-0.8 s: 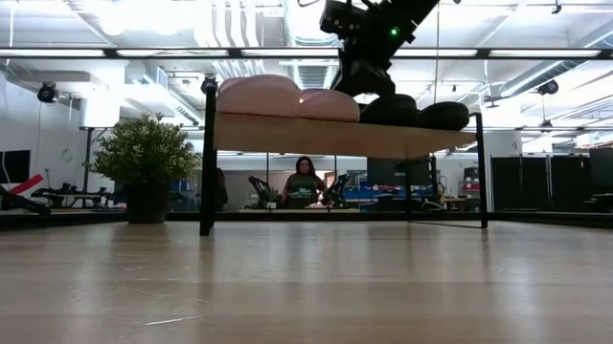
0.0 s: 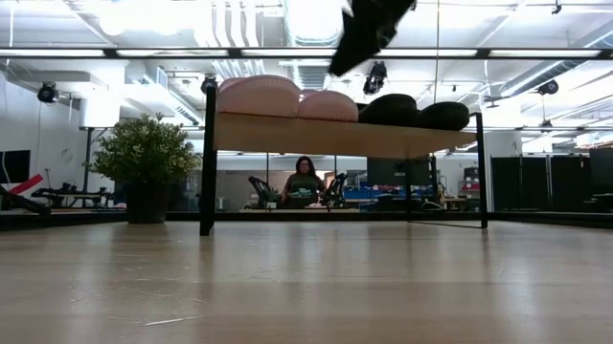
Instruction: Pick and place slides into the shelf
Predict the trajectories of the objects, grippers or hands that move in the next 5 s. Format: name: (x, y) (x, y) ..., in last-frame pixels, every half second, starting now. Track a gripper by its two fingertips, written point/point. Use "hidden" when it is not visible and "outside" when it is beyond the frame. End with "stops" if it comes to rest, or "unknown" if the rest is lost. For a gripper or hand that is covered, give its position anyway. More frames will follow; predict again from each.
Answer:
robot's left gripper: outside outside outside outside outside outside (128, 8)/(128, 8) (149, 72)/(149, 72) (156, 85)/(156, 85) stops
robot's right gripper: (330, 74)/(336, 75) outside outside outside outside outside outside outside outside (384, 7)/(384, 7) outside

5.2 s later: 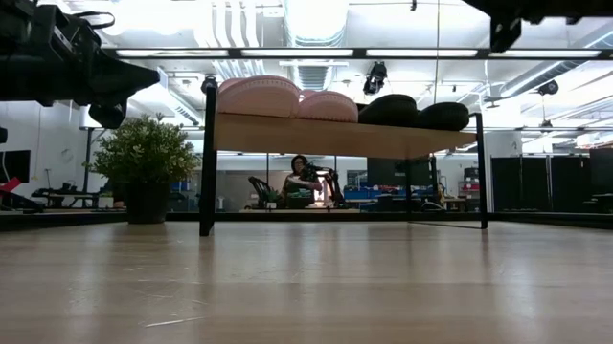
robot's left gripper: (157, 88)/(157, 88) (160, 92)/(160, 92) (160, 90)/(160, 90) (160, 89)/(160, 89) (155, 98)/(155, 98) (154, 104)/(154, 104) stops
robot's right gripper: outside (491, 20)/(491, 20) (500, 56)/(500, 56) (485, 77)/(485, 77) (479, 89)/(479, 89) (478, 95)/(478, 95) stops

